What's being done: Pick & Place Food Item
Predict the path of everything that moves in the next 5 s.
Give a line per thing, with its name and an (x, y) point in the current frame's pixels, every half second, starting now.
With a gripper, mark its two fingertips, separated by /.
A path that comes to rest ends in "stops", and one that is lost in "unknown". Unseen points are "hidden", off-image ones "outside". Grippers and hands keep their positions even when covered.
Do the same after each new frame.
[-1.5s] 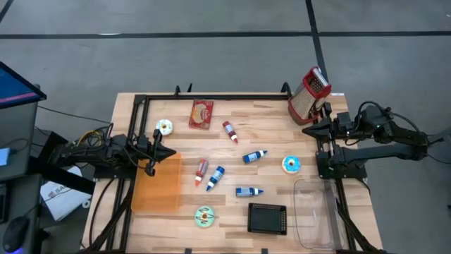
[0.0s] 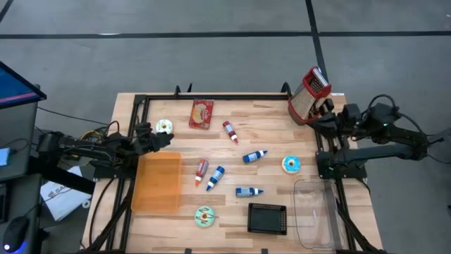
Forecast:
blue bottle with white label: (254, 156) (254, 156) (254, 156) (254, 156) (254, 156) (254, 156) (254, 158) (280, 170) (305, 190) (312, 197) (312, 199)
robot's left gripper: (176, 136)/(175, 136) (177, 127)/(174, 130) (175, 114)/(171, 122) (179, 116)/(176, 124) (192, 121)/(190, 129) (194, 122)/(193, 130) stops
robot's right gripper: (306, 122)/(306, 122) (296, 115)/(296, 115) (253, 141)/(254, 135) (254, 155)/(251, 144) (257, 161)/(253, 151) (257, 161)/(254, 151) (253, 163)/(252, 157) (280, 175)/(280, 169) (310, 197)/(310, 190) (312, 201)/(314, 195) (309, 205)/(312, 195)

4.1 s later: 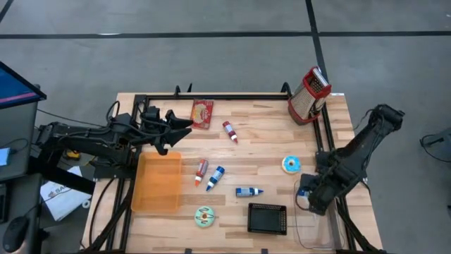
blue bottle with white label: (249, 192) (249, 192) (249, 192) (249, 192) (249, 192) (249, 192) (249, 192) (249, 190) (249, 180) (267, 170) (301, 189)
robot's left gripper: (194, 122)/(192, 129) (194, 121)/(192, 128) (194, 120)/(193, 126) (196, 122)/(196, 128) (197, 129)/(198, 136) stops
robot's right gripper: (311, 198)/(312, 192) (312, 202)/(315, 195) (305, 202)/(307, 190) (259, 164)/(260, 153) (257, 191)/(255, 180) (256, 195)/(255, 184) (255, 196)/(254, 186) (257, 193)/(256, 186) (257, 186)/(256, 181) (276, 171)/(276, 166) (318, 196)/(320, 191)

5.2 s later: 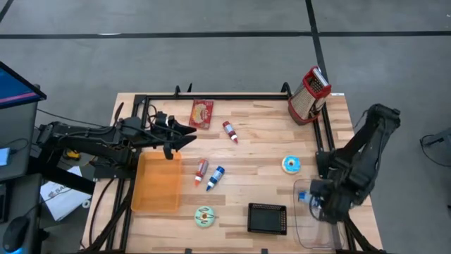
blue bottle with white label: (311, 200) (314, 213) stops
orange bottle with white label: (202, 171) (202, 171) (202, 171) (202, 171) (202, 171) (202, 171) (202, 171) (202, 171) (204, 169) (211, 162) (230, 140)
robot's left gripper: (197, 129)/(197, 136) (196, 125)/(196, 131) (196, 124)/(197, 130) (201, 157)/(202, 163) (193, 155)/(200, 162) (198, 165)/(208, 171) (191, 174)/(202, 180) (193, 178)/(202, 182) (197, 177)/(202, 179) (206, 171)/(209, 173) (226, 143)/(227, 147)
robot's right gripper: (323, 207)/(324, 201) (322, 216)/(325, 209) (301, 200)/(305, 191) (285, 162)/(288, 155) (284, 154)/(286, 148) (289, 146)/(290, 139) (289, 146)/(290, 139) (289, 145)/(290, 138) (289, 143)/(290, 138) (288, 141)/(289, 135) (280, 128)/(281, 124)

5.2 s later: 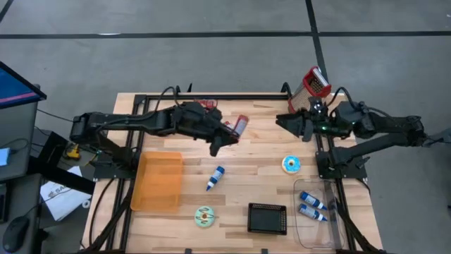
orange bottle with white label: (238, 130) (248, 123) (248, 122) (248, 122) (250, 120) (282, 154) (320, 203) (314, 221) (308, 229) stops
robot's left gripper: (238, 138)/(239, 142) (249, 132)/(250, 136) (250, 131)/(251, 134) (250, 131)/(250, 134) (249, 131)/(250, 136) (221, 107)/(223, 117) (213, 106)/(217, 116) (214, 107)/(218, 116) (214, 108)/(218, 117) (197, 132)/(202, 142) (197, 169)/(204, 177)
robot's right gripper: (275, 122)/(275, 118) (260, 121)/(260, 115) (242, 121)/(243, 114) (242, 120)/(243, 115) (245, 116)/(244, 113) (272, 150)/(273, 147) (310, 201)/(313, 197) (306, 225)/(310, 220) (310, 231)/(316, 224) (299, 198)/(307, 193) (286, 159)/(292, 157)

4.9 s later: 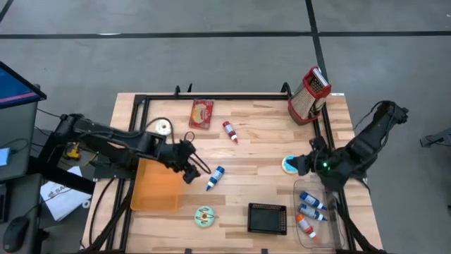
blue bottle with white label: (216, 178) (216, 178) (216, 178) (218, 173) (229, 150) (242, 128) (249, 114) (249, 115) (256, 123) (274, 142) (300, 183)
robot's left gripper: (193, 168)/(200, 175) (206, 176)/(214, 184) (207, 178)/(216, 185) (208, 181)/(212, 184) (229, 149)/(231, 151) (246, 126)/(248, 128) (250, 122)/(251, 124) (250, 123)/(251, 125) (250, 123)/(252, 126) (226, 114)/(231, 121) (207, 111)/(213, 117)
robot's right gripper: (287, 161)/(293, 159) (290, 150)/(293, 149) (293, 148)/(296, 146) (293, 147)/(296, 145) (289, 133)/(290, 132) (270, 120)/(271, 118) (252, 110)/(254, 108) (243, 109)/(244, 108) (244, 109)/(244, 108) (258, 128)/(260, 127) (299, 187)/(304, 186)

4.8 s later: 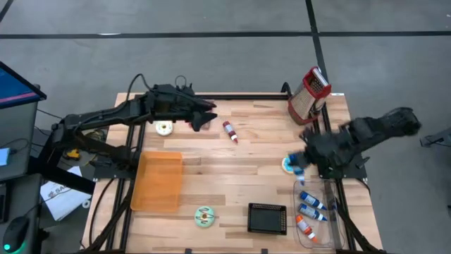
blue bottle with white label: (297, 169) (306, 205) (312, 227) (315, 228) (317, 230) stops
red bottle with white label: (230, 132) (230, 132) (230, 132) (230, 132) (230, 132) (230, 132) (230, 132) (231, 131) (231, 131) (237, 135) (269, 160)
robot's left gripper: (212, 109)/(217, 116) (209, 111)/(215, 117) (209, 111)/(215, 117) (209, 112)/(215, 117) (211, 108)/(216, 115) (208, 106)/(212, 113) (202, 102)/(206, 109) stops
robot's right gripper: (287, 164)/(291, 163) (308, 210)/(314, 208) (315, 226)/(320, 222) (309, 223)/(318, 217) (275, 164)/(284, 161) (240, 146)/(249, 144) (229, 138)/(238, 133) (231, 138)/(240, 133) (232, 141)/(240, 136) (232, 138)/(235, 136) (255, 152)/(259, 149)

